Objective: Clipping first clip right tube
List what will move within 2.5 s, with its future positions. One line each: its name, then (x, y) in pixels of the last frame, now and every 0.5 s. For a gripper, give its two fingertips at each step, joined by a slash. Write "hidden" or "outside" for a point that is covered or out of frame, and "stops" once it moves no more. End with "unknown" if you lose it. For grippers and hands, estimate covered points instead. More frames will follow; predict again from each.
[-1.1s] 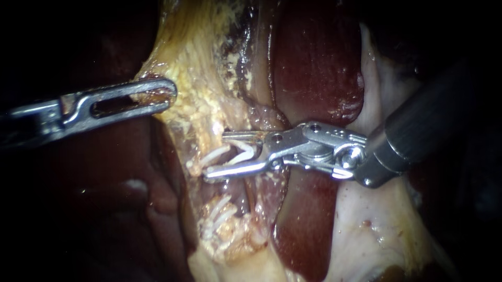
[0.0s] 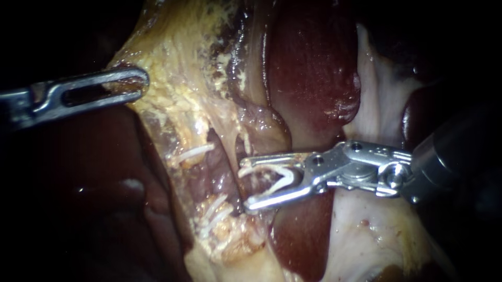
white surgical clip: (273, 179) (277, 175) (260, 188) (246, 203) (242, 207) (239, 211)
right gripper: (241, 162)/(245, 206) (251, 158)/(251, 201) (234, 174)/(234, 215) (220, 189)/(224, 229) (218, 195)/(220, 234) (216, 199)/(217, 238)

